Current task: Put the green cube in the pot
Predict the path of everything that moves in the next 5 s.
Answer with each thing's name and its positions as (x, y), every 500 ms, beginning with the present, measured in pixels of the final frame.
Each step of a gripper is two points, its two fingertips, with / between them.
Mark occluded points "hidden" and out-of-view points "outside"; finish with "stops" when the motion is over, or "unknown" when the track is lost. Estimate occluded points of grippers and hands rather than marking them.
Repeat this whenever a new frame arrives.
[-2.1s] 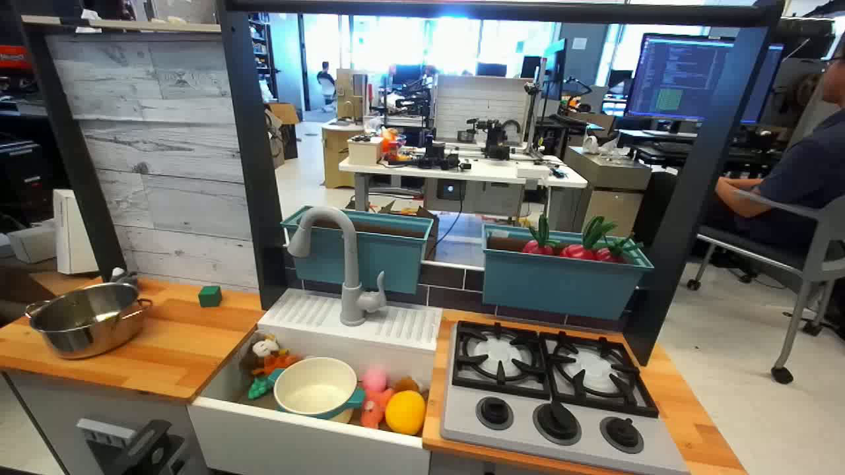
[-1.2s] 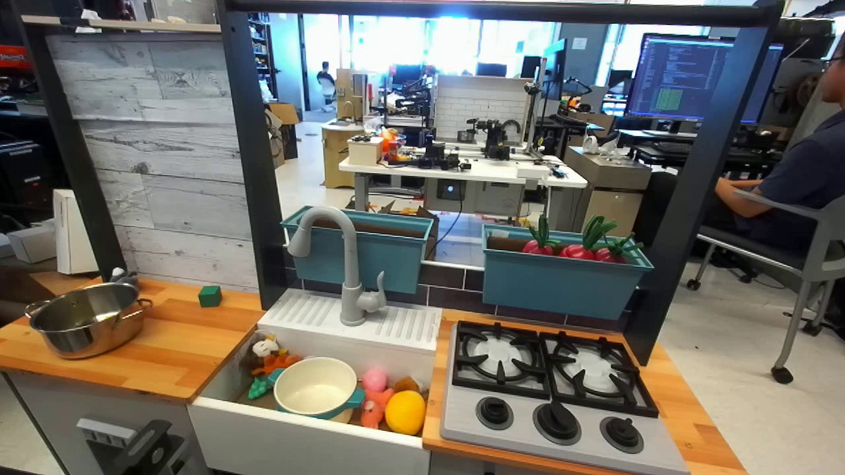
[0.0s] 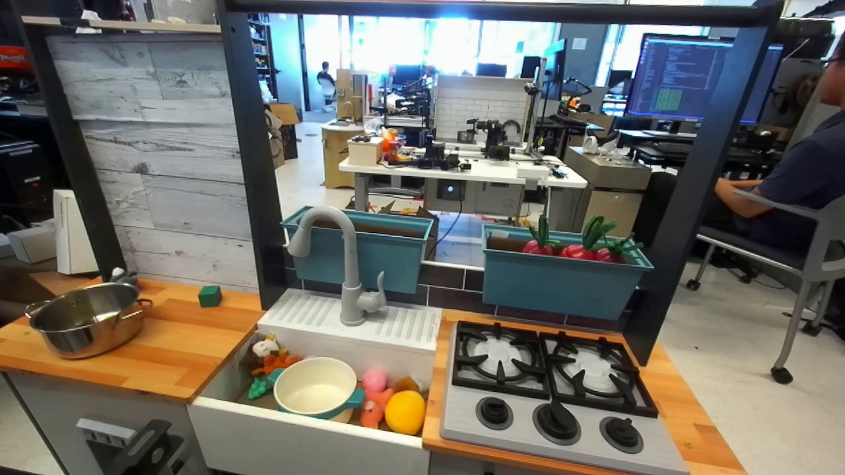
gripper: outside outside outside outside (106, 14)/(23, 5) (180, 177)/(113, 175) (197, 242)/(135, 242) (210, 262)/(153, 261) (223, 260)/(171, 258) (226, 278)/(178, 275) (224, 300)/(179, 295)

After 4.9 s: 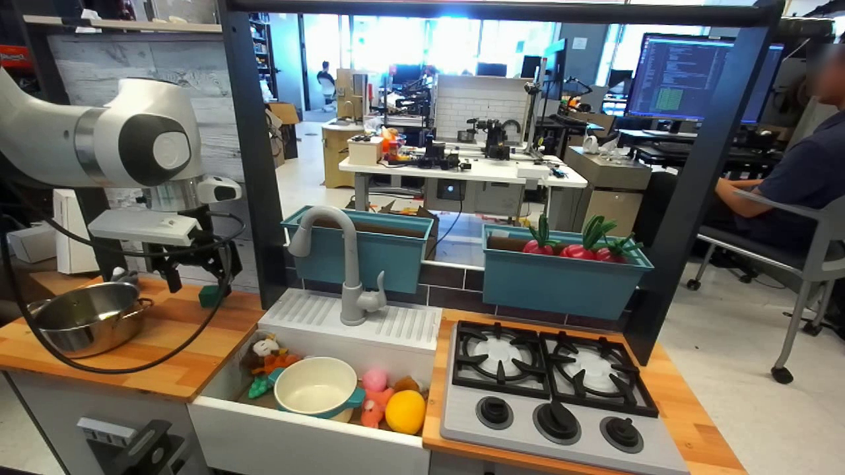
green cube: (210, 296) (212, 296) (213, 296) (212, 295) (209, 294) (202, 292) (186, 291) (147, 304) (103, 313) (83, 293) (71, 281)
gripper: (224, 296)/(178, 291) (228, 302)/(183, 298) (231, 301)/(187, 297) (235, 300)/(194, 298) (225, 302)/(206, 301) (219, 305)/(200, 304) (211, 291)/(190, 290) (167, 329)/(141, 328) (119, 328)/(90, 328) (90, 308)/(58, 311) (103, 286)/(73, 291)

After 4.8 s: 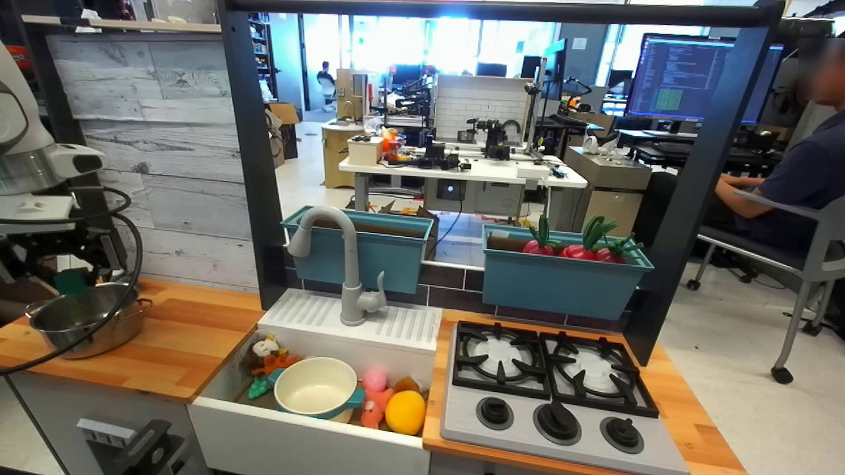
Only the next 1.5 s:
gripper: (97, 289)/(66, 293) (124, 282)/(79, 289) (138, 273)/(73, 283) (138, 273)/(73, 283)

